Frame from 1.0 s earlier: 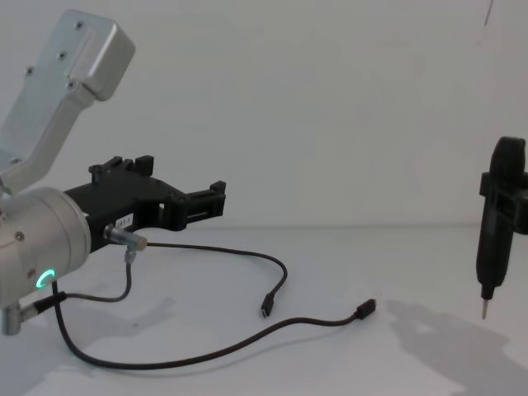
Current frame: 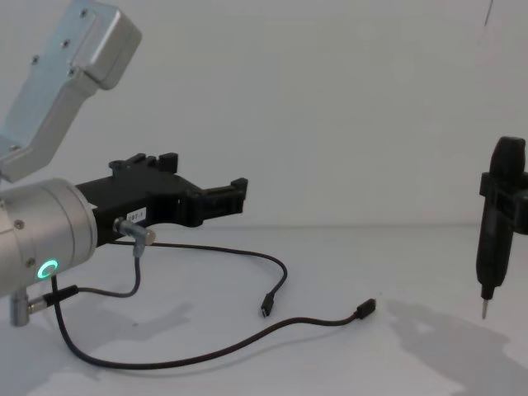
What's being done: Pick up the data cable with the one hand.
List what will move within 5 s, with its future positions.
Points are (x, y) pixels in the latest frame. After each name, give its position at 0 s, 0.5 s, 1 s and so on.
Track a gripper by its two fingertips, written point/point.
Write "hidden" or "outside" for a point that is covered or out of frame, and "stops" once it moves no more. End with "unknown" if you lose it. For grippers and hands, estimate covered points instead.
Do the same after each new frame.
black data cable: (186, 309) (186, 309) (186, 309) (186, 309) (186, 309) (187, 309) (187, 307) (185, 285) (187, 280) stops
black test pen: (498, 218) (498, 218) (498, 218) (498, 218) (498, 218) (498, 218) (498, 218) (498, 218) (485, 193) (436, 116) (412, 109)
left gripper: (169, 162)/(240, 190) (207, 178)/(273, 205) (237, 248)/(293, 286) (251, 295)/(301, 342) (275, 305)/(321, 345) (292, 321)/(318, 343) (294, 318)/(301, 324) (288, 272)/(294, 278) (285, 257)/(290, 263) (284, 252)/(290, 259) (284, 252)/(290, 258)
right gripper: (487, 185)/(513, 183) (487, 185)/(513, 183) (487, 185)/(513, 183) (487, 185)/(513, 183) (487, 185)/(513, 183) (487, 185)/(513, 183) (487, 185)/(513, 183) (487, 185)/(513, 183) (475, 161)/(502, 161) (430, 81)/(458, 83) (407, 74)/(434, 78)

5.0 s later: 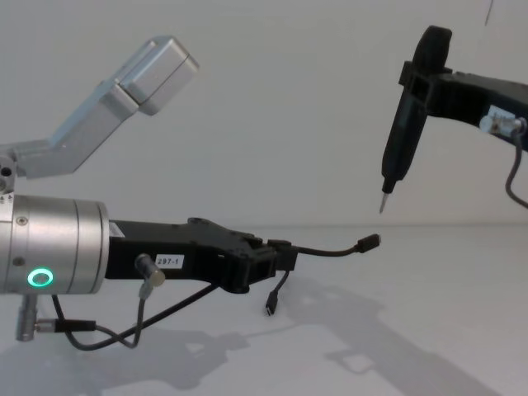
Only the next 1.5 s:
black test pen: (412, 109) (410, 130) (405, 144) (400, 151)
right gripper: (407, 74)/(434, 78) (404, 96)/(431, 99) (399, 111)/(425, 113) (394, 117)/(420, 119)

